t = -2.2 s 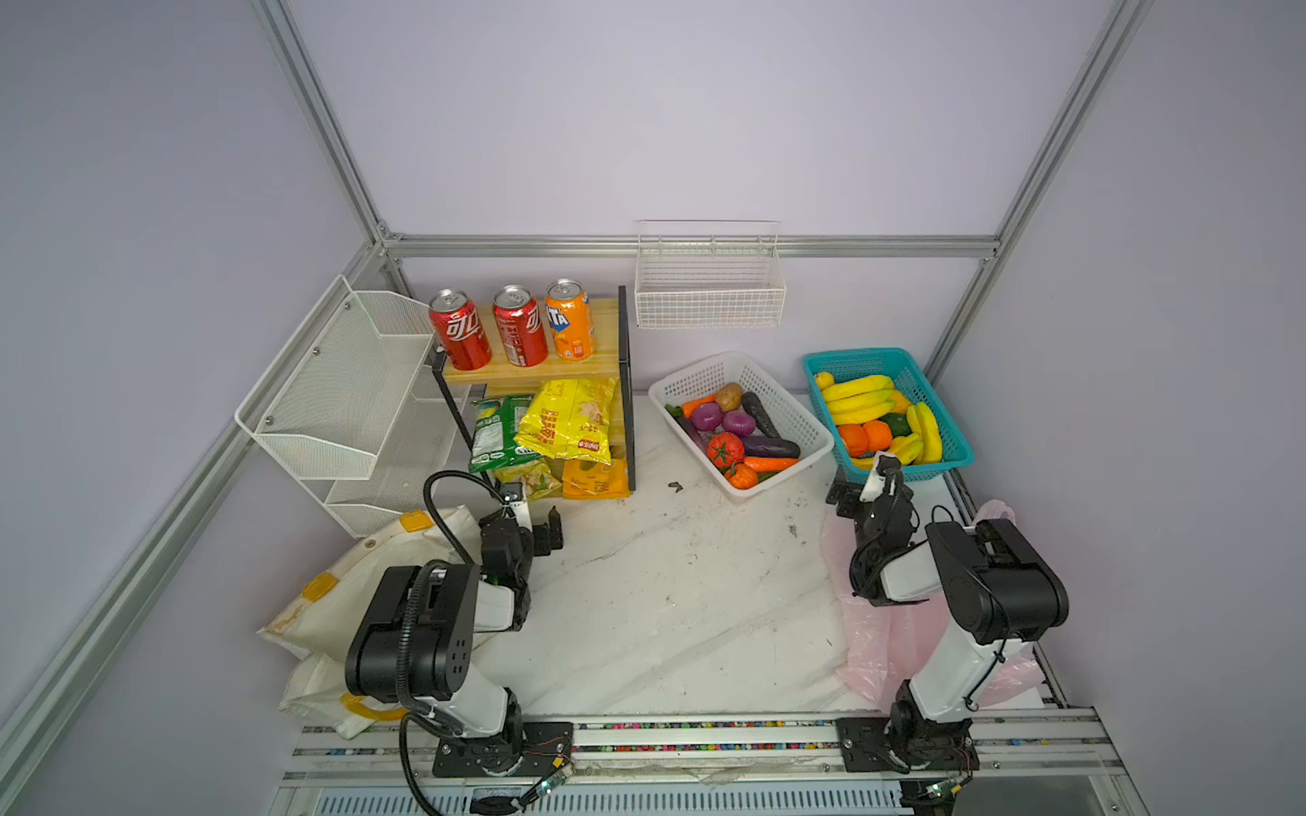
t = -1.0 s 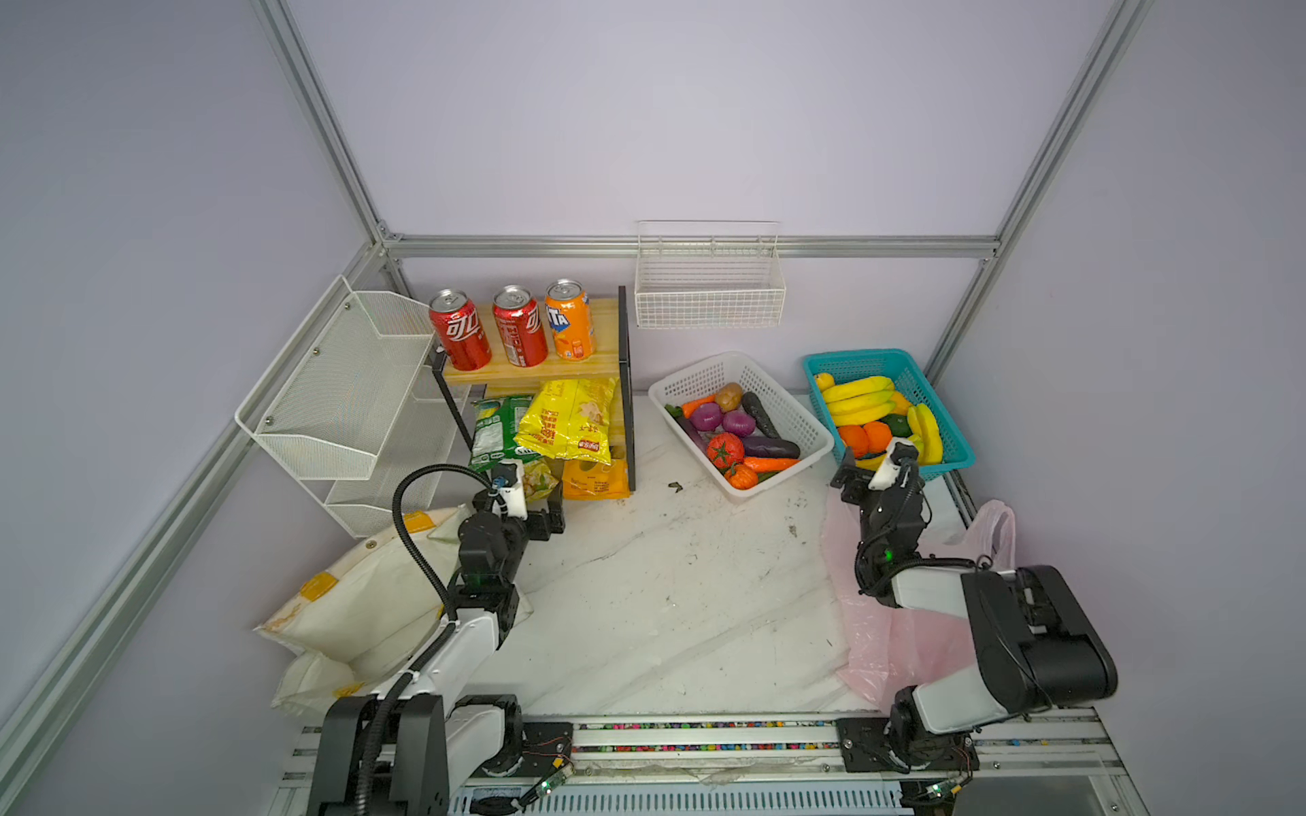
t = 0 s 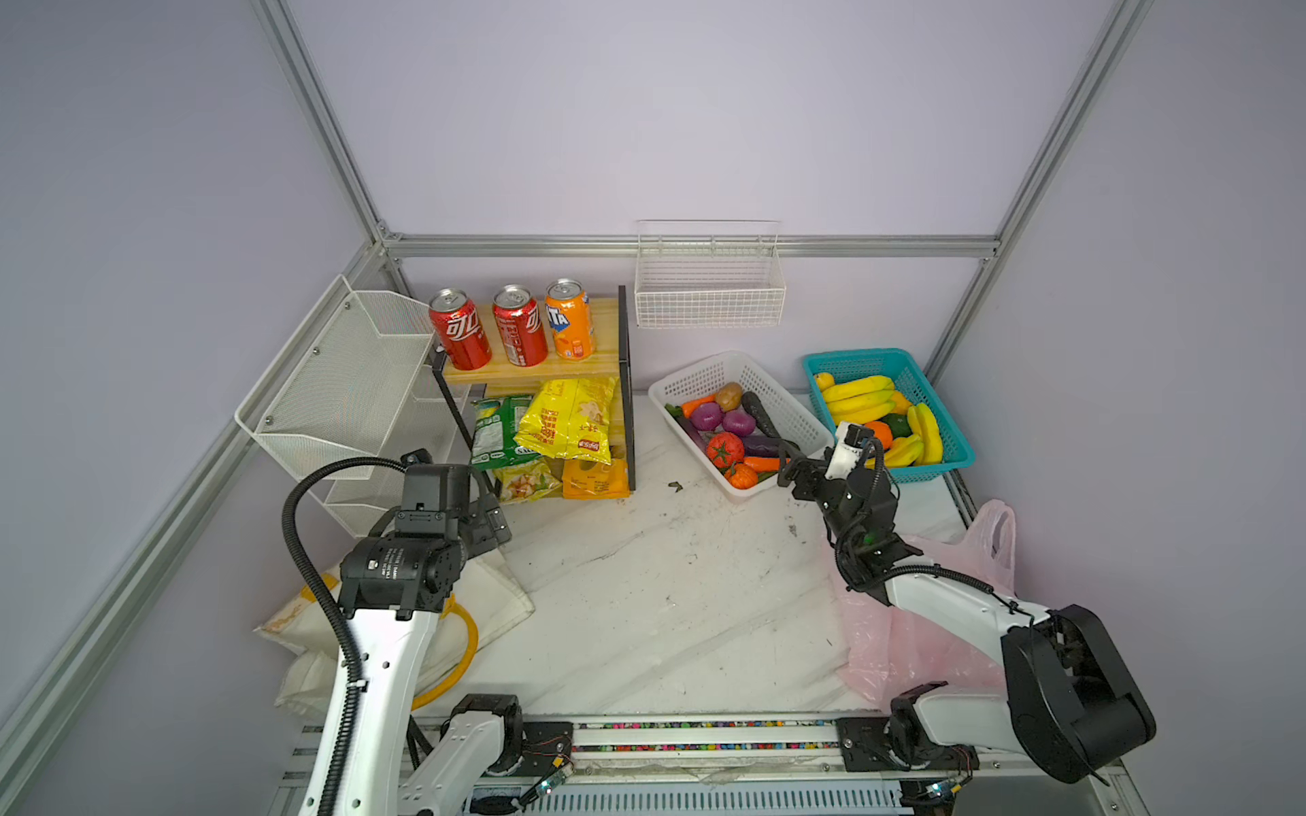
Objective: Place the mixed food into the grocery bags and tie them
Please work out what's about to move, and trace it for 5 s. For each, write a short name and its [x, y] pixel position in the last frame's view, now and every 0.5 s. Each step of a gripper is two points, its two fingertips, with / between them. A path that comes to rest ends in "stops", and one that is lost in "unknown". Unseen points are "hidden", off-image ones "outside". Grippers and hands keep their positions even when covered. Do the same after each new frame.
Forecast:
cream tote bag with yellow handles: [388, 618] [390, 618] [446, 597] [591, 557] [695, 536] [711, 530] [713, 530] [726, 533] stops
robot's left gripper: [427, 540]/[490, 516] [433, 530]/[476, 507] [493, 526]/[503, 522] [677, 532]/[678, 532] [775, 513]/[807, 520] [598, 461]/[642, 463] [552, 490]/[600, 488] [538, 485]/[585, 478] [545, 495]/[590, 488] [550, 368]/[595, 365] [557, 340]/[603, 337]
robot's right gripper: [782, 444]/[825, 450] [780, 447]/[822, 452] [775, 452]/[817, 457] [778, 427]/[822, 433] [834, 393]/[890, 401] [709, 441]/[747, 411] [700, 460]/[704, 456] [758, 464]/[762, 462] [747, 458]/[750, 458] stops

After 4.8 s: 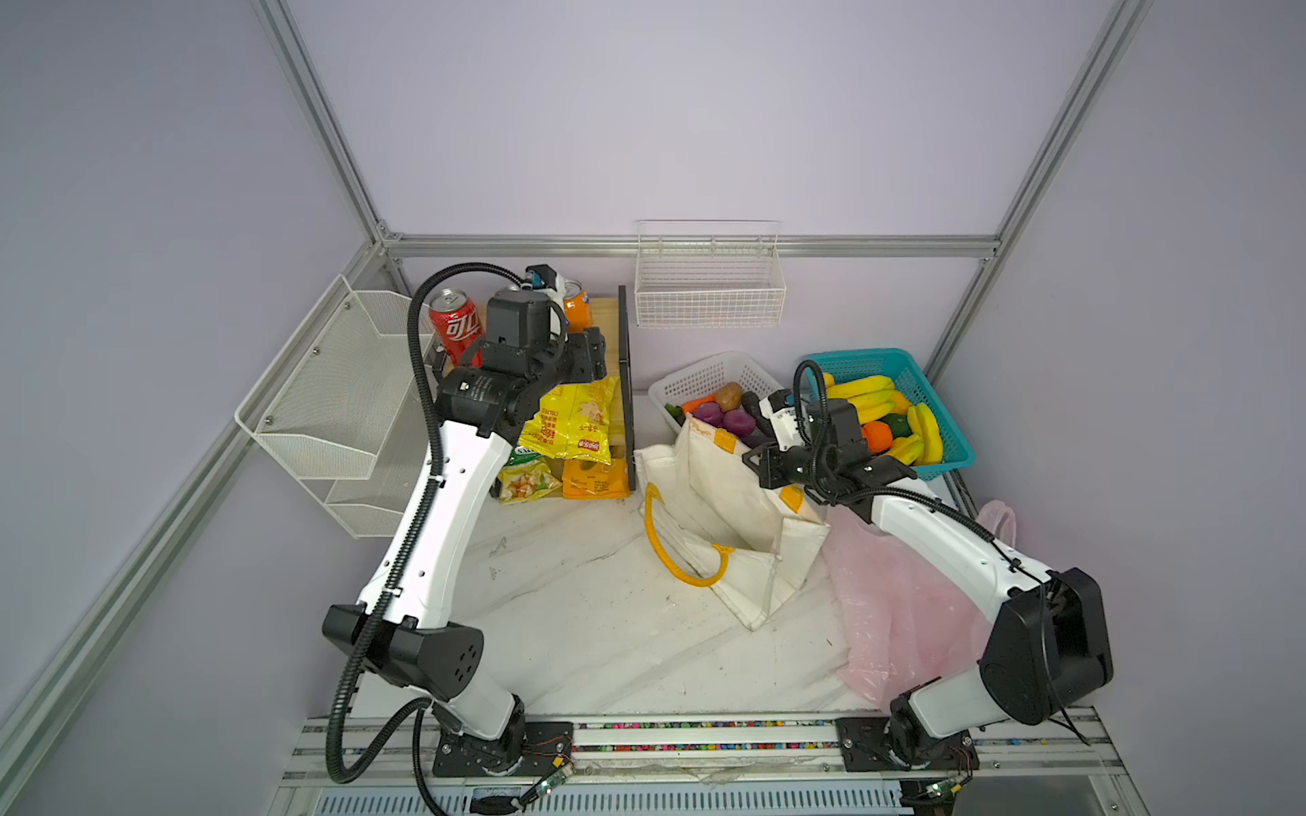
cream tote bag with yellow handles: [731, 524] [731, 524] [731, 524] [731, 524] [733, 524] [709, 542] [688, 543] [681, 544] [688, 553] stops
orange soda can: [569, 320] [569, 320] [573, 320] [578, 320] [598, 324] [628, 394] [642, 442] [656, 474] [685, 507] [698, 526] hidden
robot's left gripper: [559, 344]/[604, 342] [545, 325]/[595, 321] [549, 312]/[598, 311] [558, 308]/[595, 309] [583, 319]/[622, 323] [603, 365]/[646, 374] [629, 426]/[667, 436] [640, 454]/[676, 462] [684, 489]/[718, 501] [685, 504]/[718, 512] [679, 510]/[711, 515]
robot's right gripper: [743, 457]/[746, 457] [743, 457]/[746, 457] [743, 458]/[746, 457] [744, 457]/[747, 457] [749, 458]/[752, 457] [753, 460]/[755, 462] [721, 460]/[722, 463] [726, 477]/[727, 480] [737, 488]/[739, 490] stops

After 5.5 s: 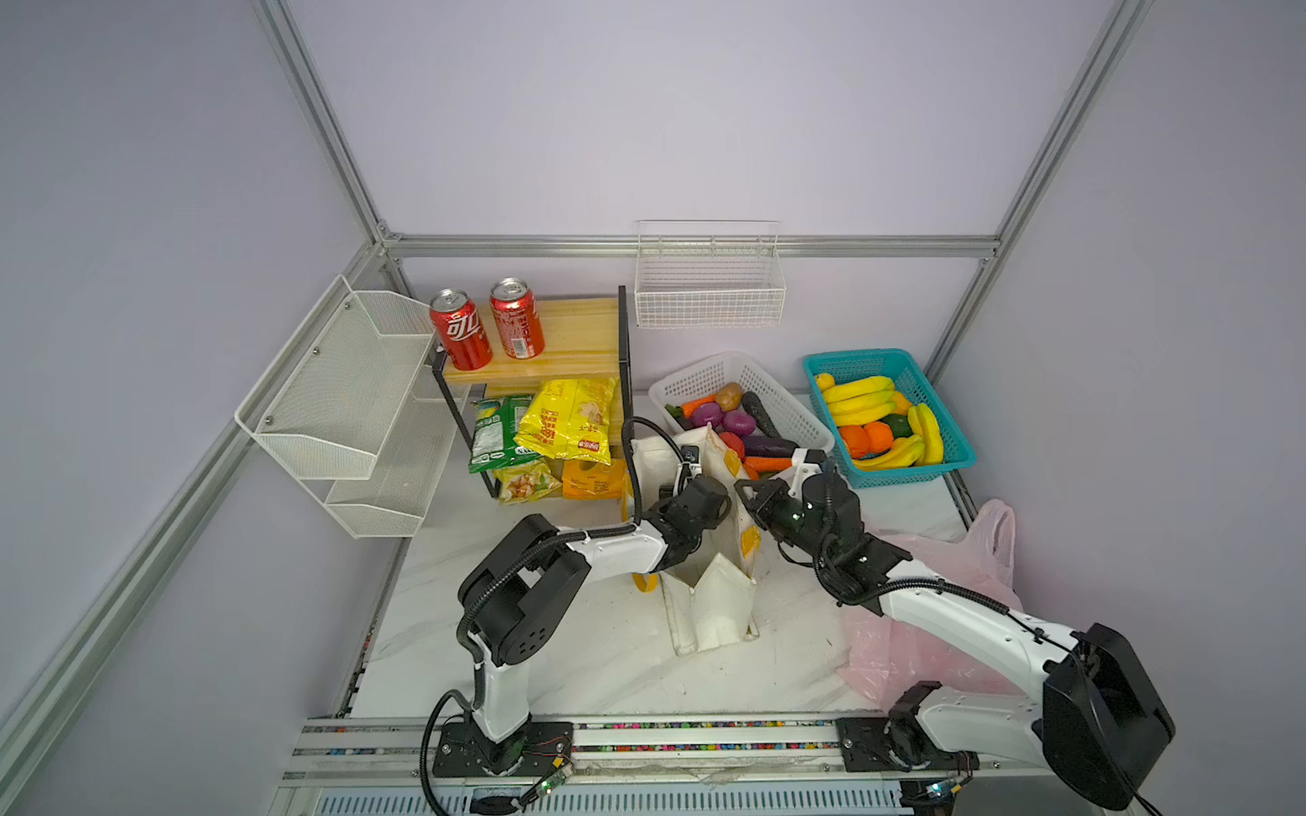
robot's left gripper: [677, 488]/[708, 490] [674, 496]/[706, 499] [668, 492]/[715, 496] [668, 479]/[718, 482] [659, 464]/[711, 471] [557, 432]/[616, 431] [511, 454]/[549, 437] [513, 451]/[538, 438] [516, 453]/[538, 439] [520, 445]/[535, 435] [532, 434]/[534, 432]
robot's right gripper: [737, 483]/[739, 486] [737, 483]/[738, 485] [738, 481]/[740, 483] [738, 481]/[740, 483] [739, 481]/[741, 482] [737, 467]/[758, 478] [739, 437]/[772, 439] [734, 442]/[767, 443] stops

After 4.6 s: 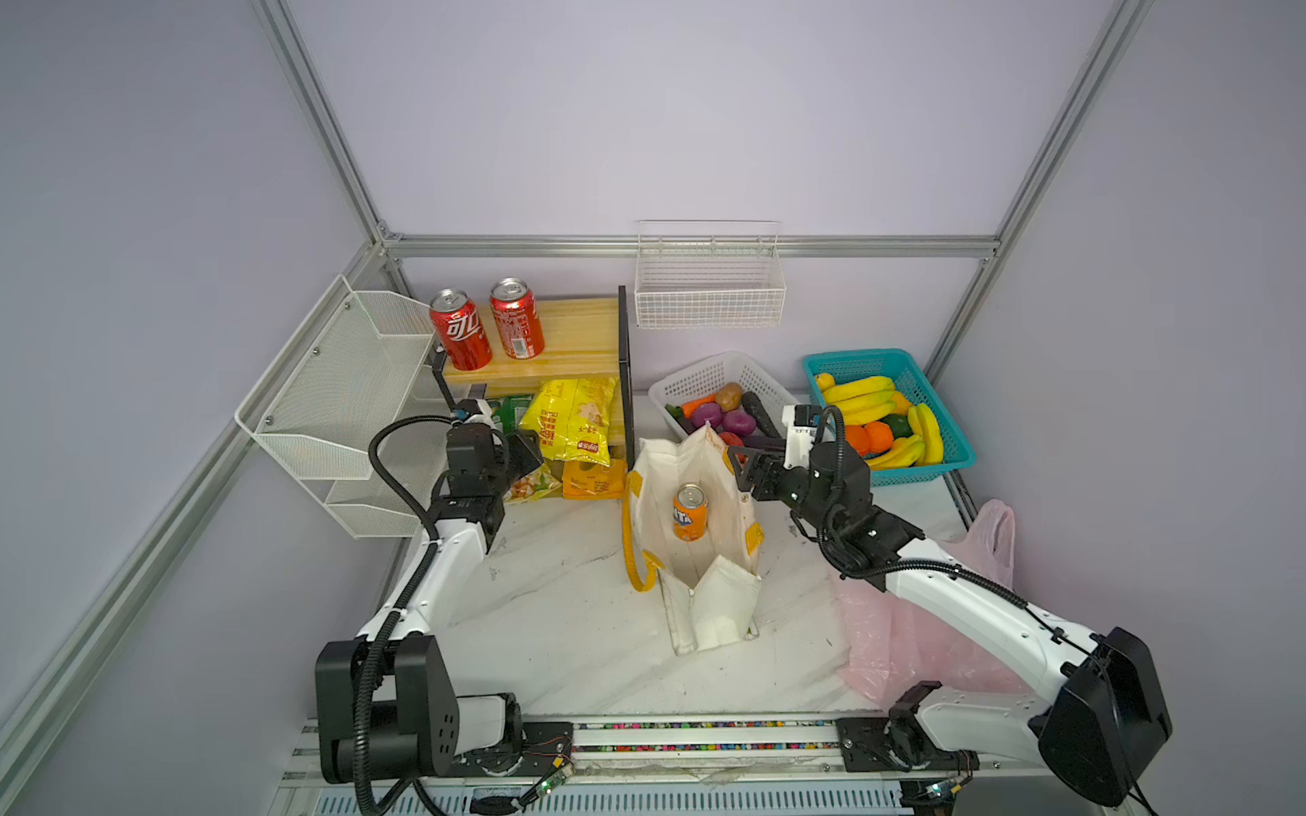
yellow chip bag: [569, 418] [573, 419] [577, 430] [565, 460] [587, 477] [662, 470] [719, 493] [720, 520] [724, 517] [718, 517] [712, 518]
robot's left gripper: [523, 442]/[535, 435] [533, 430]/[534, 430] [548, 438]/[549, 438] [535, 445]/[537, 445] [560, 433]/[561, 433] [661, 435]/[662, 436] [707, 466]/[708, 466] [712, 488]/[713, 488] stops
robot's right gripper: [730, 449]/[762, 449] [728, 450]/[760, 450] [727, 450]/[759, 450] [730, 426]/[766, 423] [739, 424]/[779, 421] [786, 412]/[827, 413] [791, 413]/[833, 415] [792, 420]/[833, 421] [775, 439]/[810, 430] [722, 538]/[747, 502] [733, 546]/[742, 537]

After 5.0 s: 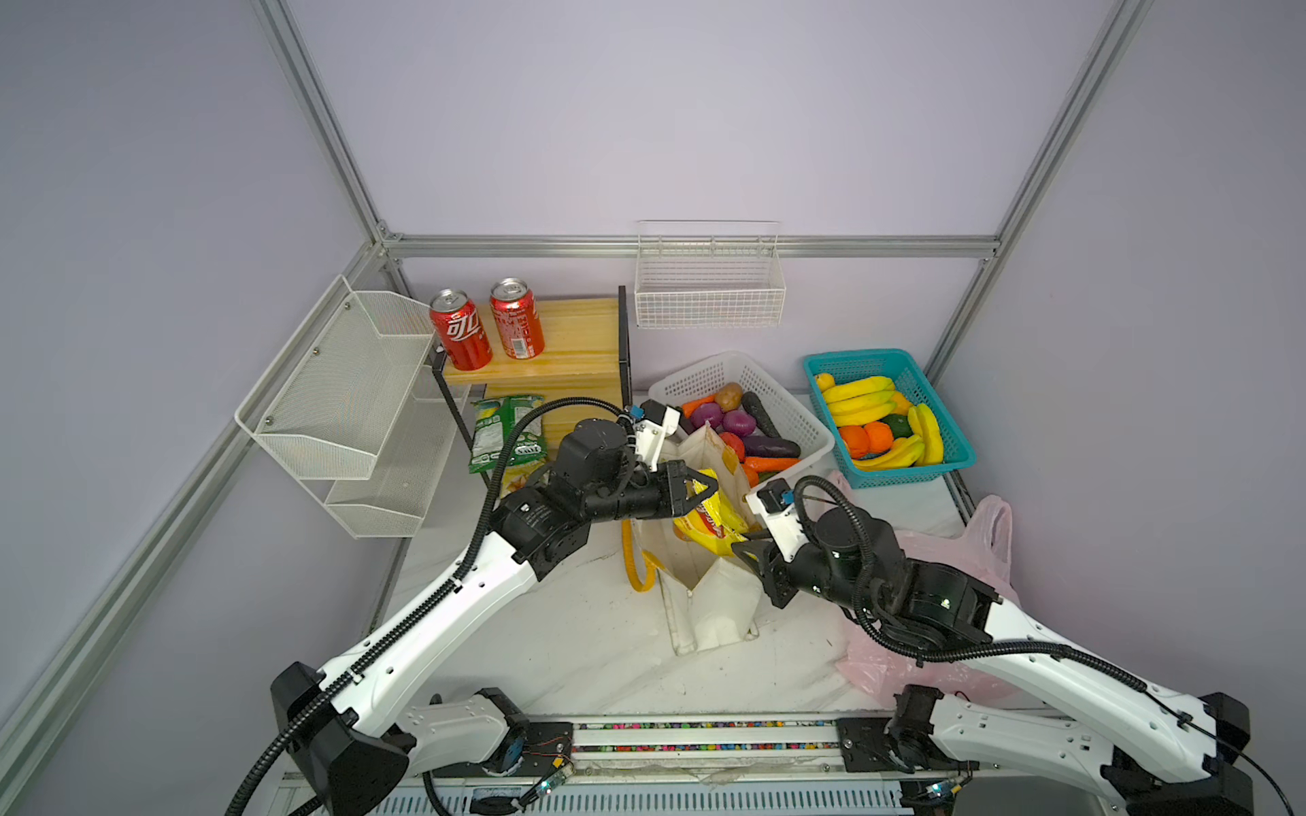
cream tote bag with yellow handles: [694, 543] [696, 543] [698, 543] [698, 543] [698, 543] [695, 540] [668, 538] [643, 536] [634, 535] stops
orange soda can: [690, 512] [690, 512] [690, 512] hidden [690, 512] [689, 512] [684, 512] [676, 510] [667, 510] stops
yellow chip bag: [712, 518] [718, 526] [714, 537] [701, 547] [698, 543] [694, 539] [674, 534] [649, 532] [641, 532] stops
robot's left gripper: [717, 485]/[718, 485] [716, 485]/[717, 485] [713, 494]/[721, 494] [651, 472]/[689, 476] [624, 515]/[660, 513] [642, 519]/[643, 519] [606, 502]/[608, 502] [588, 474]/[589, 474] [580, 474]/[582, 474] [552, 458]/[582, 462] [532, 427]/[576, 430]
robot's right gripper: [733, 546]/[741, 537] [740, 545]/[741, 544] [733, 531]/[734, 530] [726, 523]/[747, 510] [742, 471]/[779, 460] [728, 497]/[750, 490] [700, 521]/[720, 510] [674, 541]/[690, 524] [727, 469]/[757, 458] [804, 474]/[844, 476] [820, 493]/[850, 494]

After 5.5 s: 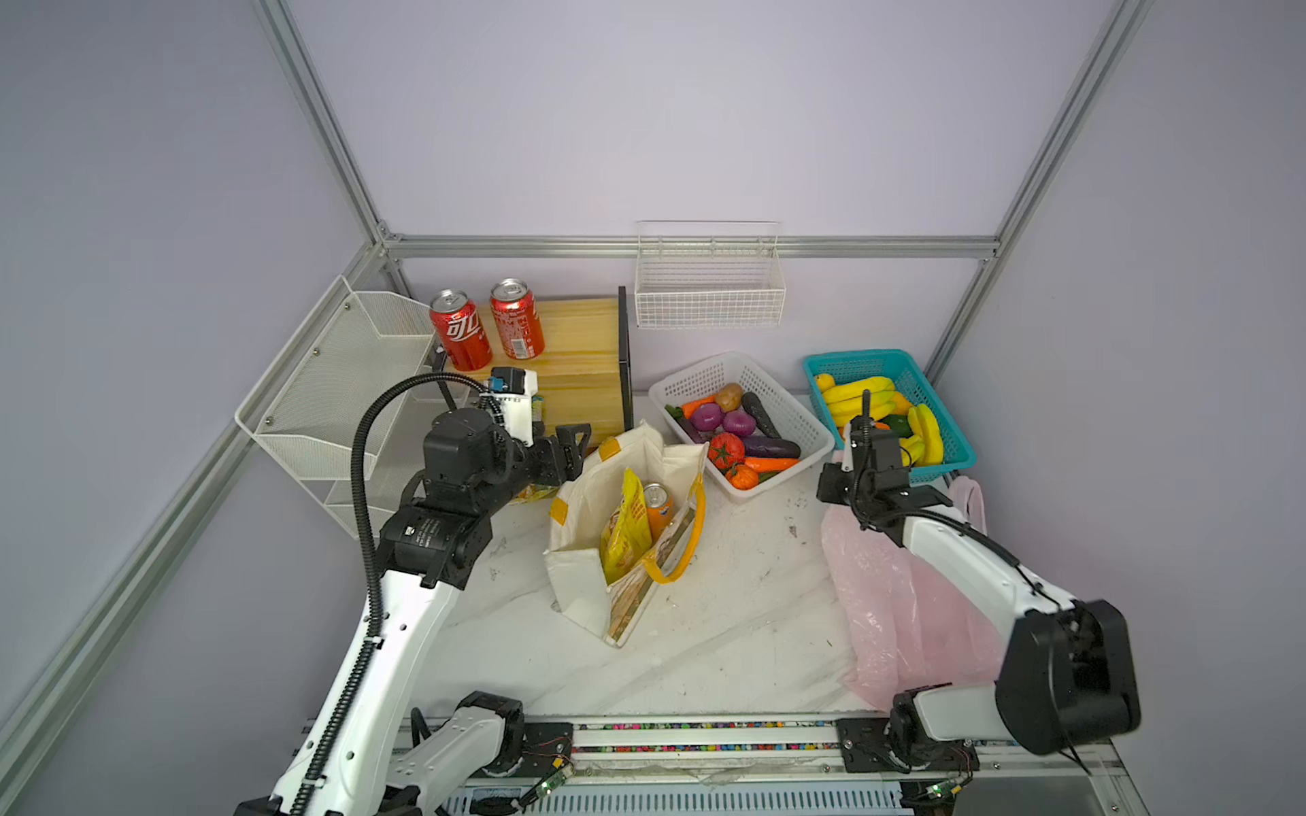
pink plastic bag: [916, 598] [833, 559] [769, 522] [743, 502] [729, 513] [730, 509] [725, 513] [720, 515] [749, 506] [800, 490] [851, 473]
robot's left gripper: [546, 425]/[589, 428] [659, 434]/[689, 460] [750, 493]/[780, 517] [719, 471]/[720, 472] [709, 471]/[710, 472] [702, 465]/[703, 466] [702, 469]/[702, 470] [706, 475]/[706, 476] [724, 435]/[733, 445] [667, 388]/[705, 393] [802, 491]/[835, 520]
robot's right gripper: [830, 475]/[832, 475] [801, 421]/[802, 421] [772, 398]/[773, 398] [786, 417]/[821, 404] [788, 446]/[819, 405] [814, 407]/[853, 384] [769, 438]/[790, 415] [745, 472]/[752, 451] [801, 456]/[802, 455] [844, 438]/[845, 439] [864, 431]/[865, 431]

